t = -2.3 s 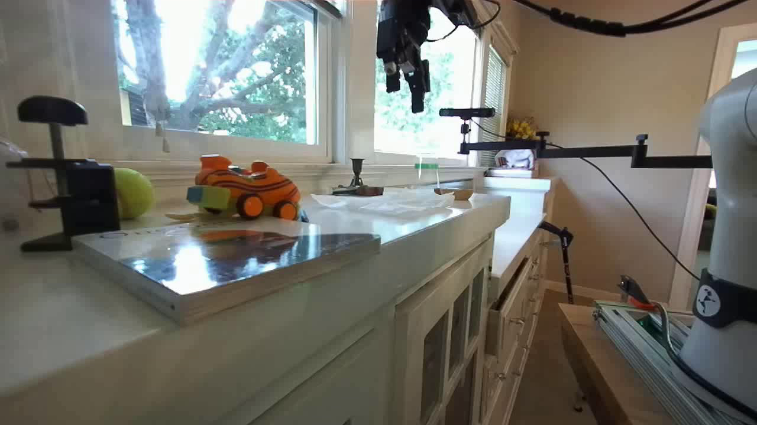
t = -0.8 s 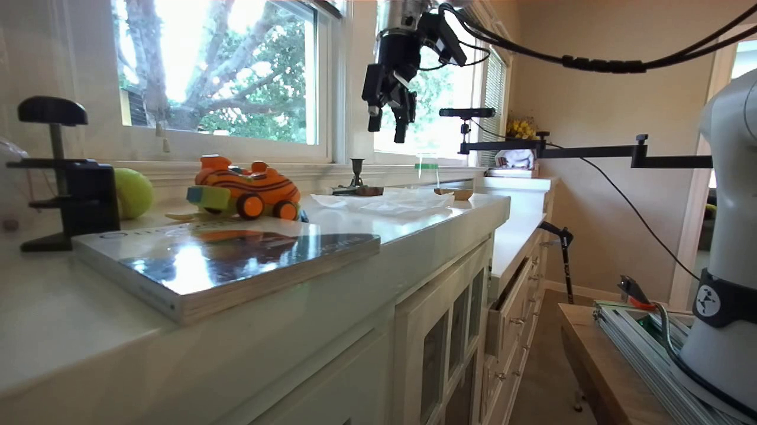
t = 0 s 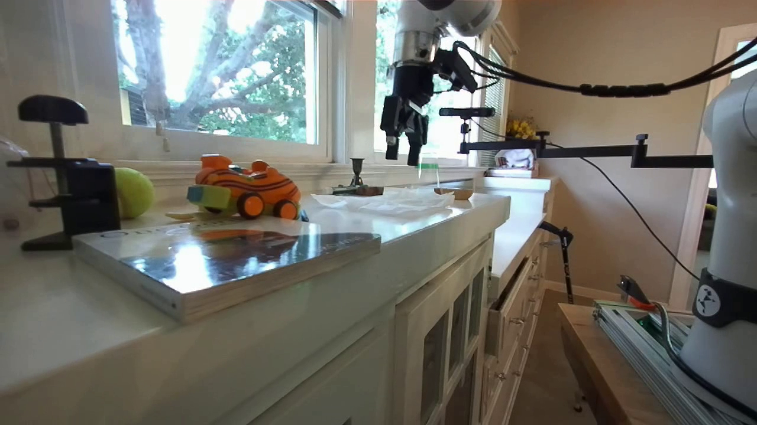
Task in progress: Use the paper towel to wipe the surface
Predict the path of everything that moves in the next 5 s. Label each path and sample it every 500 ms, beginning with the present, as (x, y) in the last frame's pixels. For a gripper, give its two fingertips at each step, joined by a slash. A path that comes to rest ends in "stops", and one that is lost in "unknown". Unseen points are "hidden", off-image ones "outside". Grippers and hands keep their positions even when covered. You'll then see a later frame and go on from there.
gripper: (414, 165)/(394, 161) (455, 178)/(441, 174) (456, 178)/(442, 174) (390, 160)/(371, 155) (345, 154)/(317, 149) (356, 154)/(328, 151) (368, 173)/(343, 176) (409, 188)/(390, 191) (422, 187)/(403, 189) stops

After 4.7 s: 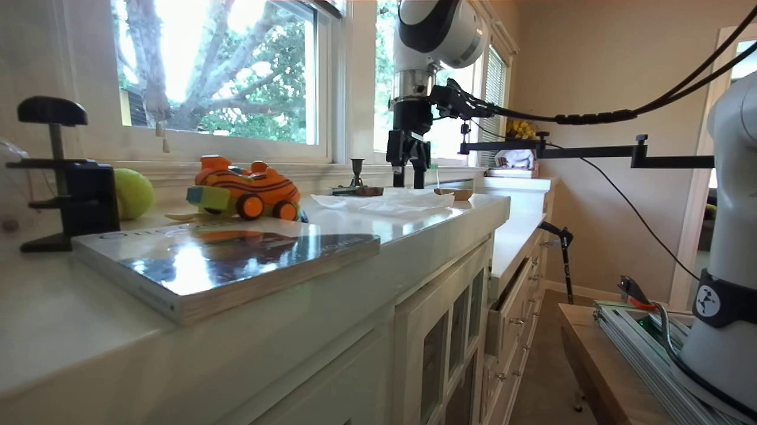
white paper towel: (386, 203) (386, 203) (386, 203) (386, 203) (386, 203) (386, 203) (386, 203) (386, 202) (381, 200) (376, 197) (357, 197)
gripper: (420, 188)/(402, 187) (420, 188)/(404, 188) (420, 189)/(406, 188) (348, 190)/(326, 188) (328, 192)/(298, 189) (332, 191)/(301, 188) (353, 193)/(324, 191) (371, 204)/(343, 204) (364, 208)/(348, 209) (347, 202)/(346, 202) (318, 169)/(317, 169)

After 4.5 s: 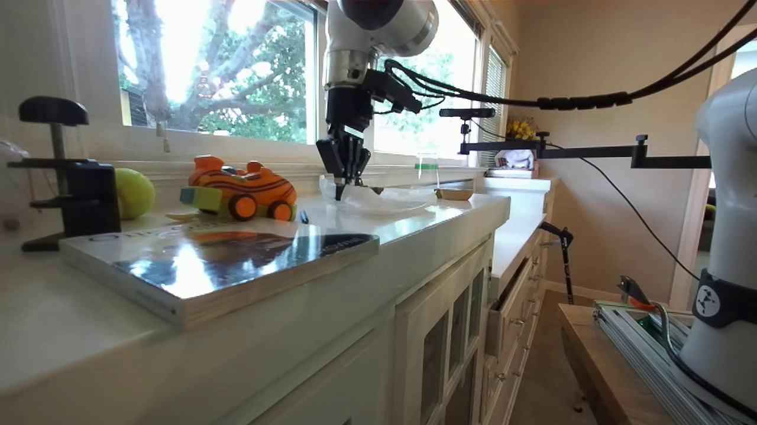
white paper towel: (376, 197) (355, 197) (334, 197) (316, 197) (335, 199) (355, 191) (354, 176) (330, 178) (330, 193) (342, 197) (364, 199)
blue marker: (303, 216) (303, 216) (303, 216) (304, 216) (318, 218) (333, 218) (336, 218) (336, 218) (337, 218) (348, 218) (366, 219)
gripper: (346, 200)/(345, 200) (315, 167)/(315, 167) (286, 166)/(285, 166) (278, 198)/(277, 198) (302, 199)/(301, 199) (337, 184)/(336, 184) (332, 148)/(331, 148) (313, 157)/(312, 156) (298, 190)/(297, 190) (311, 198)/(310, 198) (353, 196)/(352, 196)

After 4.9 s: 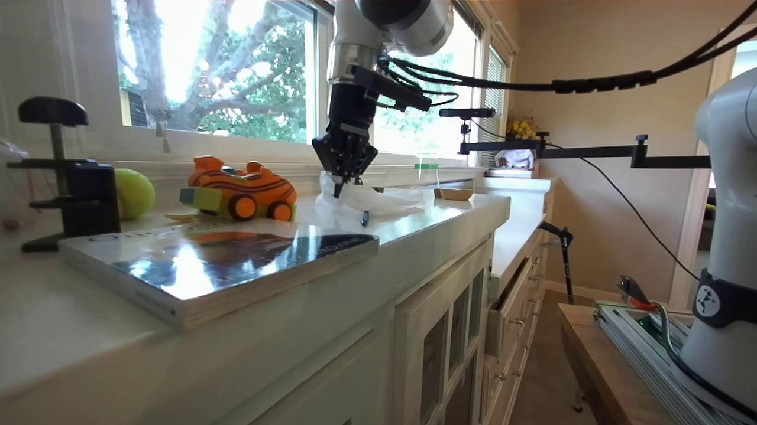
white paper towel: (365, 199) (360, 198) (355, 197) (353, 196) (359, 198) (368, 199) (382, 195) (355, 196) (344, 198) (362, 198) (364, 199)
gripper: (344, 198)/(344, 198) (363, 197)/(362, 197) (344, 199)/(343, 199) (320, 198)/(319, 198) (314, 200)/(314, 201) (343, 198)/(342, 198) (356, 195)/(355, 195) (325, 196)/(324, 196) (312, 201)/(311, 201) (339, 197)/(338, 197) (346, 193)/(337, 193)

